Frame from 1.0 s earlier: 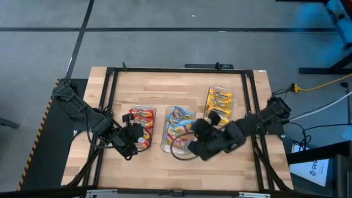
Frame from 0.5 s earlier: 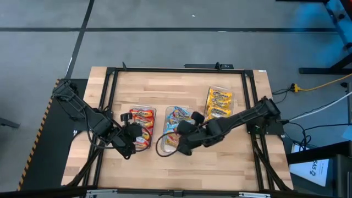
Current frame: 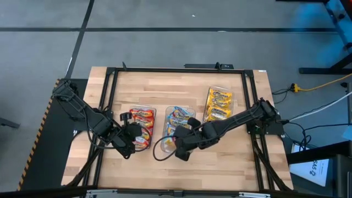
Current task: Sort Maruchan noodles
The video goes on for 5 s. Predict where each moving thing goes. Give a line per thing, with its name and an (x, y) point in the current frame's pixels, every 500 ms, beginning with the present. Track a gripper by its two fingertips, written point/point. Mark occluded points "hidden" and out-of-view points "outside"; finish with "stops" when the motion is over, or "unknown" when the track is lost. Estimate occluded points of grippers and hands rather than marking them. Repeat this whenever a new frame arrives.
robot's right gripper: (179, 138)/(179, 138) (179, 144)/(179, 144) (173, 147)/(173, 147) (172, 149)/(172, 149) (172, 152)/(172, 149) (177, 151)/(178, 144) (193, 153)/(192, 147) (201, 149)/(200, 142) (216, 130)/(215, 124) (219, 125)/(218, 119) (221, 117)/(221, 111)

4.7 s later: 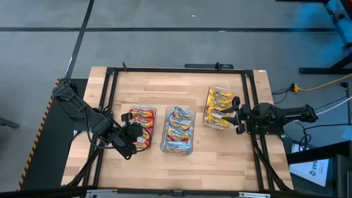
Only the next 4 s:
robot's left gripper: (140, 133)/(141, 135) (141, 133)/(141, 135) (151, 126)/(151, 128) (143, 126)/(142, 128) (137, 121)/(136, 123) (137, 118)/(136, 120) stops

